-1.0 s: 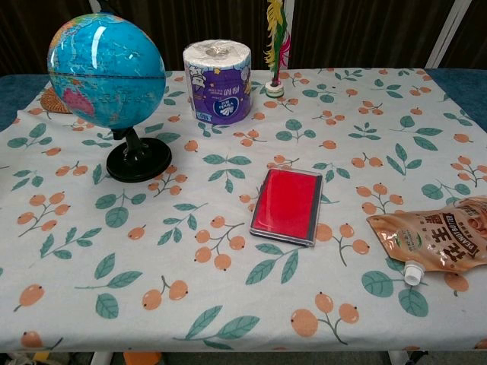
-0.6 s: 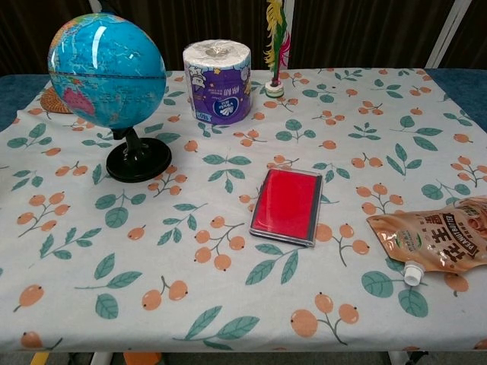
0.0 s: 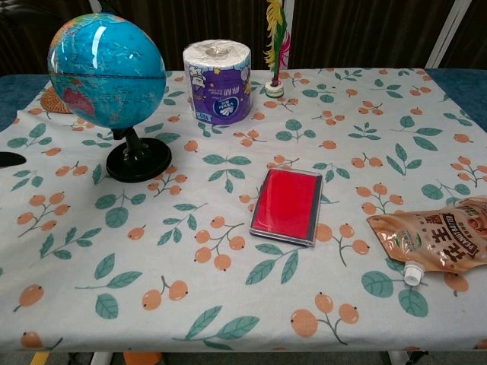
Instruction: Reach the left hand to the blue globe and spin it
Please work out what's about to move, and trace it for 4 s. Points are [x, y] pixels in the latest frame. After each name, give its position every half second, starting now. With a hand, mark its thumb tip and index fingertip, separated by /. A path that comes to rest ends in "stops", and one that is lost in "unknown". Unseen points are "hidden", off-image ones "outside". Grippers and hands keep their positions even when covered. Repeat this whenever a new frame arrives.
left robot hand: [25, 160]/[58, 18] [81, 159]/[124, 34] [72, 160]/[112, 38] [38, 162]/[68, 40] [0, 160]/[15, 33] [52, 141]/[76, 0] [84, 150]/[121, 25] [70, 149]/[102, 27] [56, 149]/[82, 28]

